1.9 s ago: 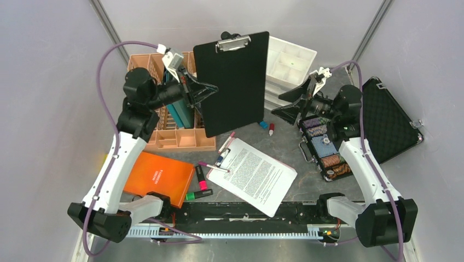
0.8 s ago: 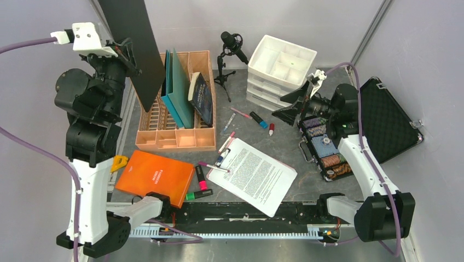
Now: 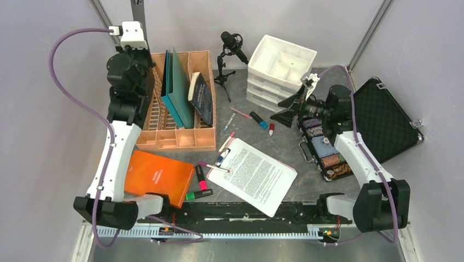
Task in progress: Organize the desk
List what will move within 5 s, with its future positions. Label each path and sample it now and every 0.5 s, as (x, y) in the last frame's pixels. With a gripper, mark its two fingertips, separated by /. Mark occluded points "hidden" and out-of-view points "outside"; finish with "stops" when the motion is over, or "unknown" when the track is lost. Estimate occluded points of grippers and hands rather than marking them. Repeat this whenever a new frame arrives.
black clipboard: (144, 47) (148, 62) (150, 62) (144, 59) (141, 67) (140, 66) (138, 60) (137, 63) (141, 69) (147, 74) (154, 76)
robot's left gripper: (141, 40)/(141, 40) (145, 60)/(145, 60) (149, 68)/(149, 68) (144, 71)/(144, 71) (142, 80)/(142, 80) (139, 76)/(139, 76) (138, 68)/(138, 68) (134, 67)/(134, 67) (141, 78)/(141, 78) (148, 81)/(148, 81) (154, 82)/(154, 82)
robot's right gripper: (271, 116)/(278, 104) (270, 118)/(276, 107) (270, 119)/(276, 108) (270, 120)/(277, 110) (270, 121)/(277, 111) (270, 121)/(277, 112) stops

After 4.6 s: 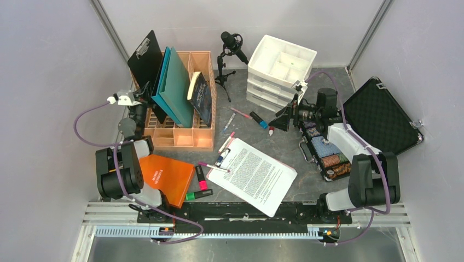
black clipboard: (149, 75) (155, 77) (161, 79) (160, 80) (155, 81) (155, 83) stops
robot's left gripper: (149, 81)/(149, 81) (157, 82)/(157, 82) (162, 86)/(164, 86) (159, 88)/(159, 88) (147, 86)/(147, 86) (153, 89)/(154, 90) (145, 89)/(156, 90) (128, 93)/(151, 94) (129, 120)/(153, 121) (151, 143)/(171, 149) (177, 147)/(191, 162)
robot's right gripper: (269, 124)/(275, 114) (269, 124)/(275, 115) (269, 126)/(275, 116) (269, 126)/(275, 117) (269, 127)/(275, 118) (269, 127)/(275, 118) (269, 130)/(275, 121) (271, 131)/(278, 120) (258, 143)/(264, 125) (252, 158)/(253, 137) (265, 178)/(262, 156)

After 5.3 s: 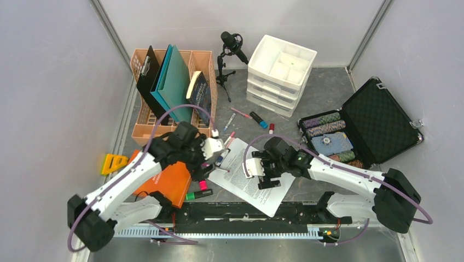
white pen with magenta cap: (215, 167) hidden hidden hidden hidden (212, 160) (212, 155) stops
small blue and white stick: (220, 160) hidden hidden hidden hidden hidden hidden (227, 149) stops
robot's left gripper: (202, 156)/(208, 176) (217, 167)/(217, 185) (220, 163)/(221, 181) (218, 151)/(219, 170) (207, 158)/(208, 167) (204, 160)/(204, 161) (204, 158)/(204, 159) (203, 153)/(205, 157) (206, 147)/(214, 159) (209, 158)/(217, 168) (212, 159)/(220, 169)
robot's right gripper: (263, 183)/(259, 162) (270, 175)/(269, 154) (272, 174)/(272, 154) (273, 175)/(273, 155) (273, 176)/(272, 157) (273, 176)/(272, 157) (273, 178)/(273, 158) (273, 179)/(272, 160) (271, 182)/(269, 163) (271, 188)/(267, 168) (281, 189)/(275, 170)

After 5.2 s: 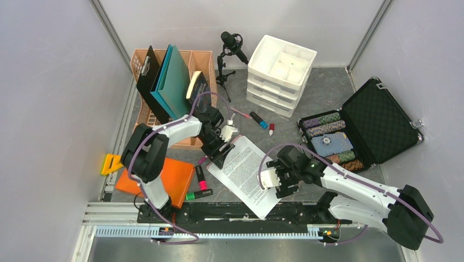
robot's left gripper: (214, 159)/(222, 168) (215, 159)/(223, 167) (216, 160)/(223, 167) (217, 161)/(223, 166) (218, 161)/(221, 164) (217, 161)/(217, 161) (217, 161)/(217, 161) (220, 157)/(220, 157) (219, 157)/(219, 157) (221, 156)/(221, 156) (221, 150)/(226, 155)
robot's right gripper: (283, 189)/(276, 169) (287, 194)/(279, 174) (283, 193)/(276, 174) (282, 192)/(277, 174) (282, 192)/(277, 175) (282, 192)/(277, 174) (284, 188)/(279, 168) (283, 182)/(278, 160) (288, 174)/(282, 153) (278, 172)/(272, 150) (273, 174)/(268, 153)

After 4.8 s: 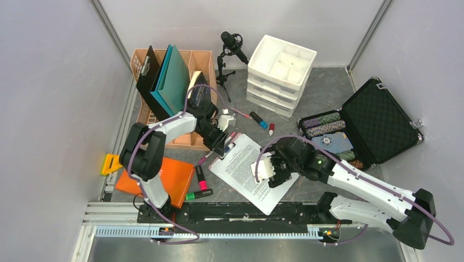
small blue and white stick: (228, 148) hidden hidden hidden hidden hidden hidden (225, 133) stops
robot's left gripper: (221, 153)/(223, 155) (223, 149)/(228, 155) (226, 147)/(228, 149) (228, 140)/(230, 143) (223, 132)/(229, 139) (215, 141)/(225, 152) (219, 149)/(227, 160) (242, 128)/(251, 137) (242, 130)/(251, 138) (243, 131)/(252, 138) (238, 131)/(244, 137)
robot's right gripper: (273, 172)/(267, 151) (273, 173)/(268, 151) (274, 173)/(269, 152) (275, 173)/(270, 152) (275, 175)/(271, 154) (272, 171)/(272, 151) (271, 178)/(269, 157) (281, 191)/(275, 171) (286, 196)/(279, 176) (281, 192)/(275, 173) (280, 190)/(275, 172)

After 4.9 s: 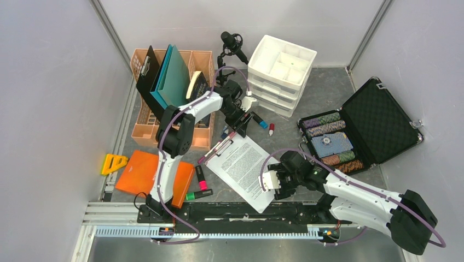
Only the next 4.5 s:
pink clipboard with printed paper: (249, 172) (246, 172) (245, 173) (243, 174) (240, 173) stops
robot's left gripper: (239, 131)/(245, 137) (235, 133)/(238, 137) (234, 132)/(236, 134) (232, 135)/(233, 137) (236, 141)/(238, 144) (217, 140)/(224, 149) (197, 153)/(209, 162) (197, 158)/(208, 166) (199, 159)/(208, 167) (198, 166)/(206, 175)
robot's right gripper: (280, 190)/(275, 172) (278, 189)/(274, 171) (279, 189)/(275, 171) (279, 189)/(275, 171) (276, 180)/(274, 163) (282, 177)/(280, 159) (283, 180)/(280, 162) (277, 179)/(274, 161) stops

